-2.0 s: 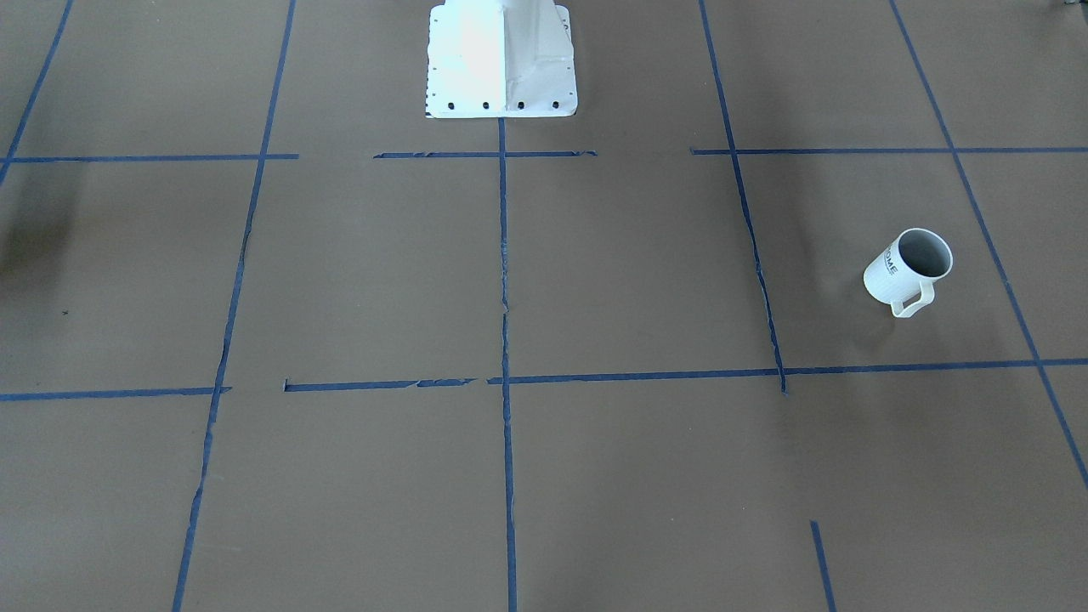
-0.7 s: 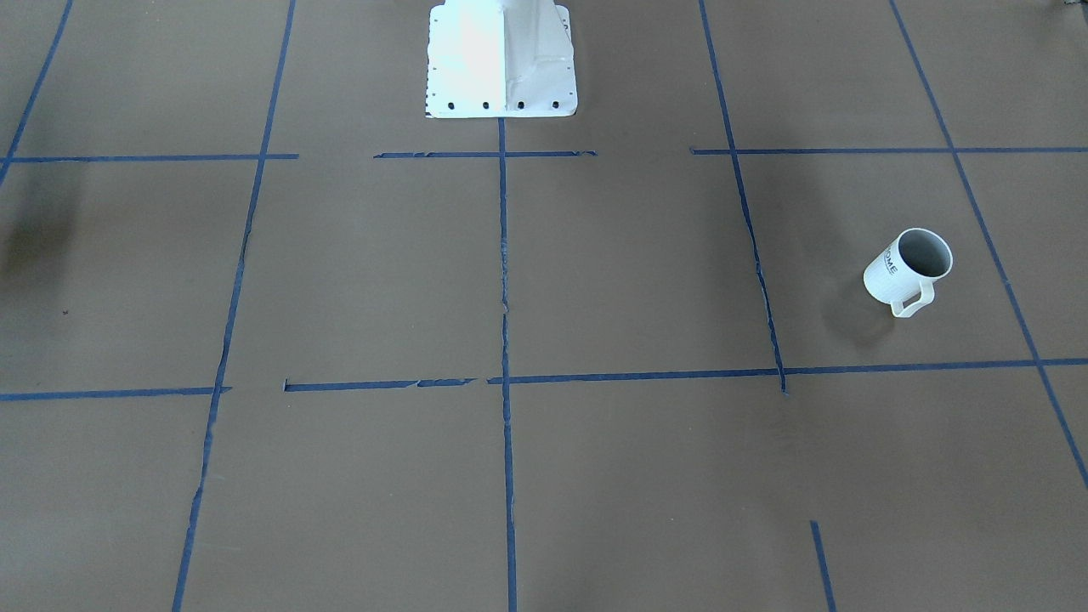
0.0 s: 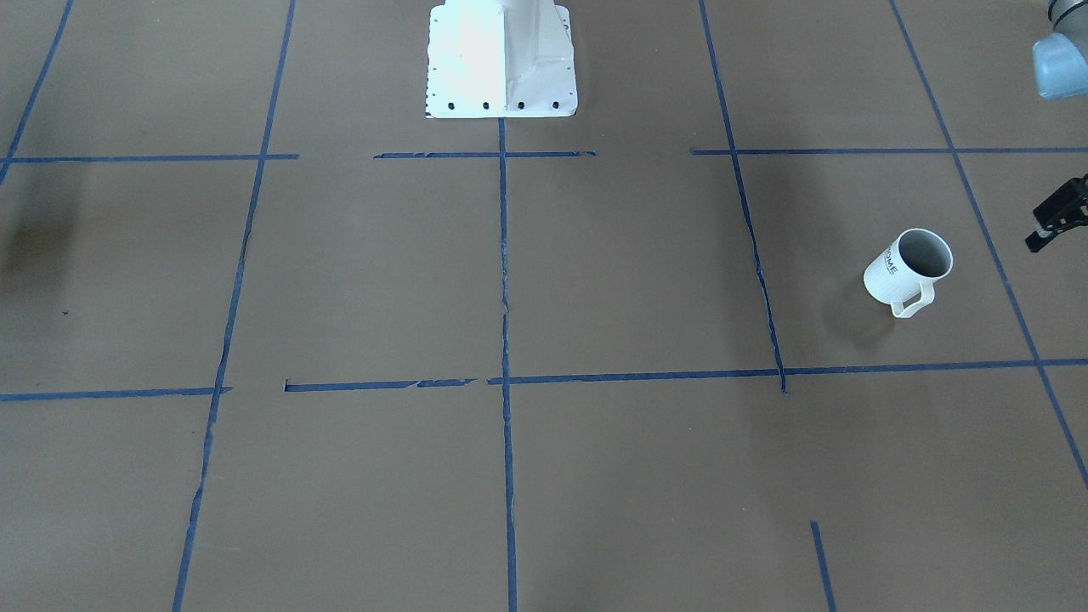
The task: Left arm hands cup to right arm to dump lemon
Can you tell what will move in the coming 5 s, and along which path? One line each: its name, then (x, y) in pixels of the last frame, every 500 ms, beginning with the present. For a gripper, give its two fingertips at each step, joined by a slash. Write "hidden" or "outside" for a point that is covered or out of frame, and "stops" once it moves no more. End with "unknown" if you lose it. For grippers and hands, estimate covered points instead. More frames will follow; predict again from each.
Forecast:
white mug: (908, 272) (908, 272) (908, 272) (908, 272) (908, 272) (905, 282) (902, 294) (899, 306) (849, 312) (739, 298) (612, 268)
yellow-green lemon: hidden hidden hidden hidden hidden hidden hidden hidden (823, 313) (743, 299) (617, 272)
robot's left gripper: (1086, 253)/(1026, 249) (998, 257)/(952, 256) (971, 258)/(931, 257) (962, 260)/(929, 260) (948, 261)/(933, 261) (941, 261)/(939, 261) (969, 277)/(967, 277) (953, 288)/(950, 288) (850, 290)/(848, 291) (728, 272)/(726, 273) (639, 242)/(637, 244)
robot's right gripper: outside outside outside outside outside outside outside outside (228, 287)/(163, 348) (458, 223)/(412, 273) (525, 170)/(483, 215)

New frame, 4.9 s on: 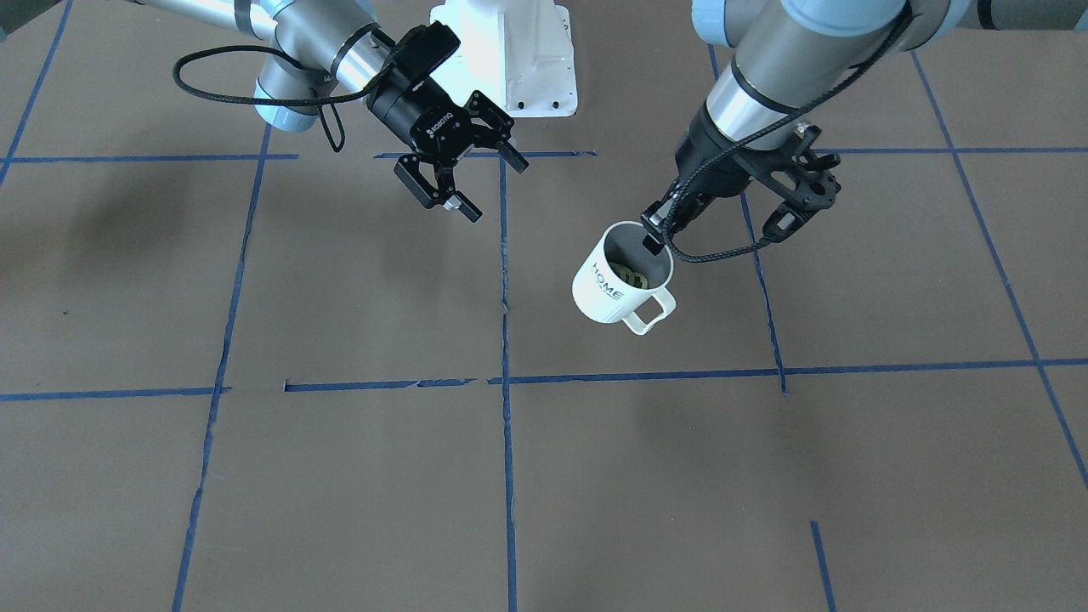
white mug: (622, 275) (564, 233) (535, 207) (527, 195) (520, 186) (519, 182) (520, 181) (521, 180) (523, 179) (479, 219) (409, 258)
yellow-green lemon: (627, 279) (568, 236) hidden hidden hidden hidden hidden hidden hidden hidden (437, 262)
robot's left gripper: (655, 248)/(653, 249) (583, 208)/(582, 209) (559, 175)/(557, 176) (546, 153)/(544, 154) (535, 146)/(533, 147) (535, 149)/(533, 150) (537, 145)/(535, 146) (542, 139)/(525, 144) (624, 130)/(568, 139) (735, 167)/(675, 172) (878, 215)/(807, 216)
robot's right gripper: (523, 172)/(480, 218) (528, 168)/(486, 213) (525, 173)/(481, 216) (521, 180)/(475, 222) (526, 177)/(480, 219) (532, 172)/(487, 214) (533, 171)/(488, 213) (541, 165)/(501, 203) (539, 169)/(500, 204) (528, 186)/(488, 221) (442, 268)/(383, 295)

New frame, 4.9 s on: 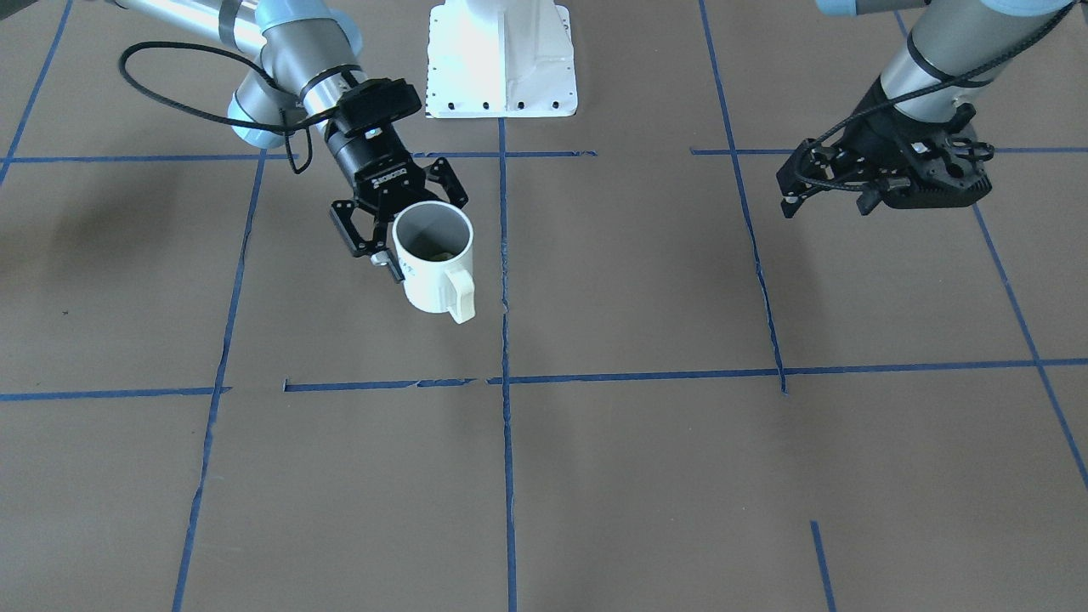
white mug: (435, 258) (280, 258) (125, 258) (0, 258) hidden hidden hidden hidden hidden hidden hidden
robot's left gripper: (854, 209)/(784, 211) (969, 217)/(894, 214) (994, 213)/(921, 213) (988, 218)/(917, 220) (986, 221)/(915, 222) (984, 224)/(912, 225) stops
robot's right gripper: (464, 251)/(408, 279) (322, 332)/(250, 359) (118, 310)/(34, 335) outside outside outside outside outside outside outside outside

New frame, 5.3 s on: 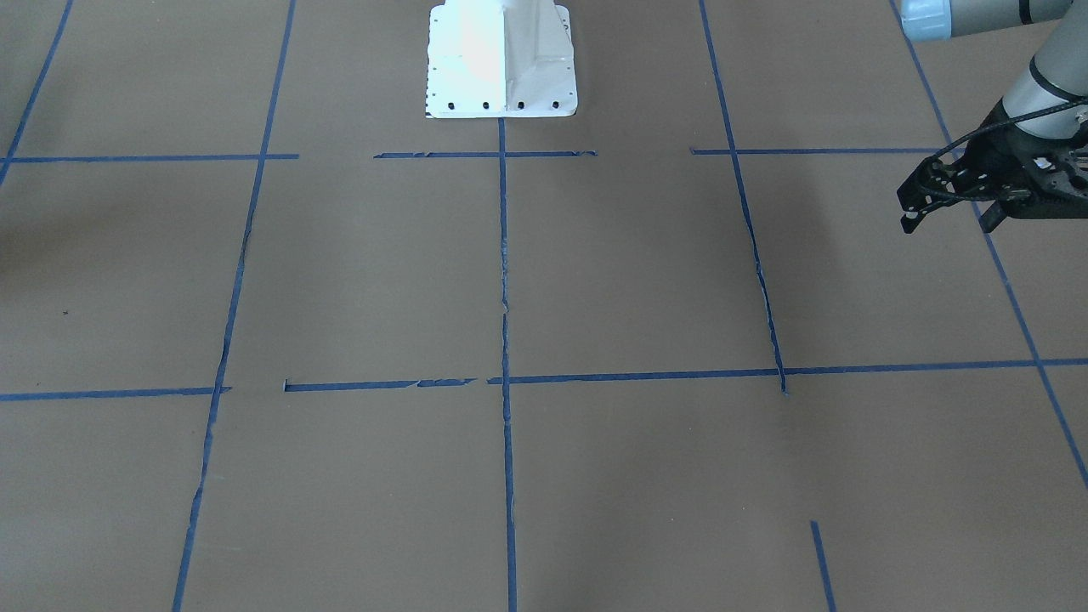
white mug: hidden hidden hidden hidden hidden hidden hidden hidden hidden (137, 387) (331, 356)
robot's left gripper: (979, 231)/(906, 230) (978, 233)/(905, 232) (978, 233)/(905, 233) (978, 233)/(905, 233) (979, 233)/(906, 233) (980, 236)/(907, 237) (978, 239)/(905, 239) (956, 249)/(881, 243) (909, 253)/(835, 246) (848, 265)/(777, 258) (799, 244)/(729, 248)
robot's right gripper: outside outside outside outside outside outside outside outside outside (209, 388)/(139, 426) (399, 380)/(334, 409)

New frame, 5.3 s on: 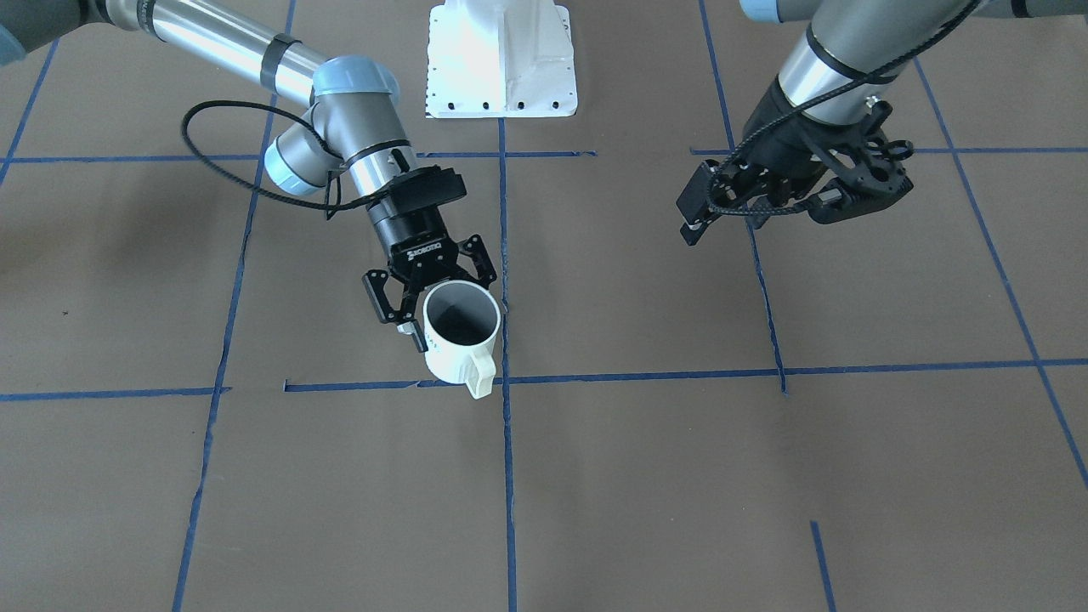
white mug: (461, 335) (498, 302) (518, 286) (527, 281) (535, 276) (538, 274) (540, 276) (545, 284) (575, 304) (713, 325) (826, 318)
robot's left gripper: (751, 224)/(689, 238) (663, 208)/(621, 219) (636, 215)/(594, 226) (624, 235)/(582, 247) (605, 246)/(565, 259) (592, 247)/(557, 257) (569, 252)/(567, 253) (577, 265)/(575, 265) (620, 312)/(618, 312) (755, 333)/(752, 333) (876, 299)/(873, 300)
robot's right gripper: (482, 329)/(425, 354) (530, 286)/(478, 307) (548, 285)/(498, 304) (551, 278)/(502, 295) (554, 272)/(506, 289) (555, 270)/(506, 288) (560, 264)/(504, 284) (559, 264)/(502, 284) (561, 256)/(506, 278) (549, 269)/(486, 292) (466, 360)/(390, 384)

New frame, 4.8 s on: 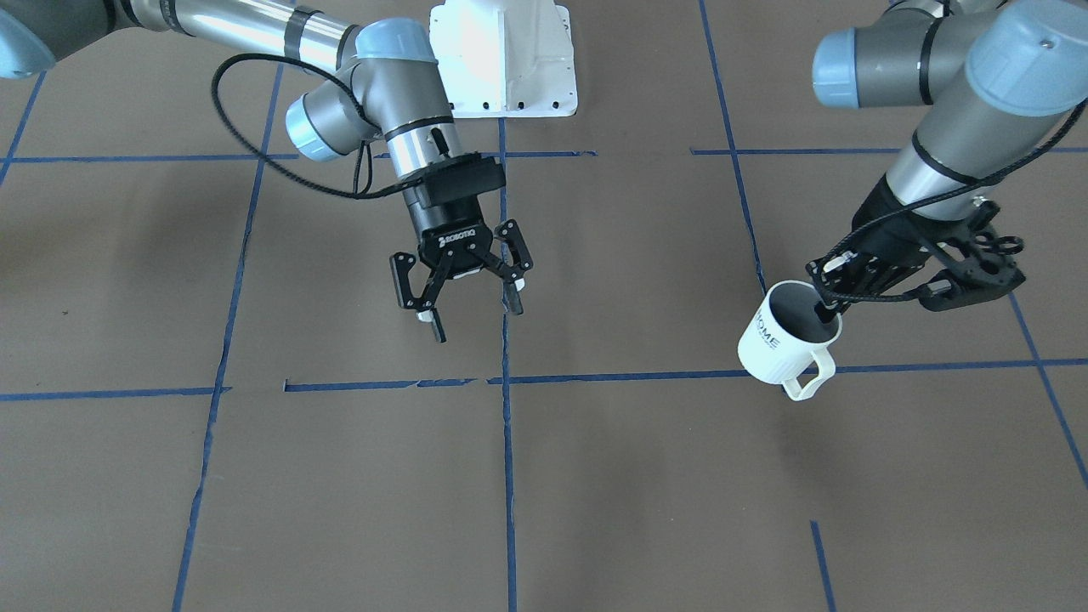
white mug: (789, 337) (872, 294) (932, 265) (943, 264) (930, 267) (915, 271) stops
robot's left gripper: (825, 316)/(823, 316) (927, 274)/(925, 274) (974, 244)/(972, 244) (978, 246)/(976, 246) (953, 254)/(951, 255) (948, 256)/(925, 256) (1046, 245)/(984, 240) outside outside stops
robot's right gripper: (513, 319)/(443, 344) (385, 392)/(303, 415) (213, 403)/(122, 423) (60, 363)/outside (20, 321)/outside (14, 317)/outside outside outside outside outside outside

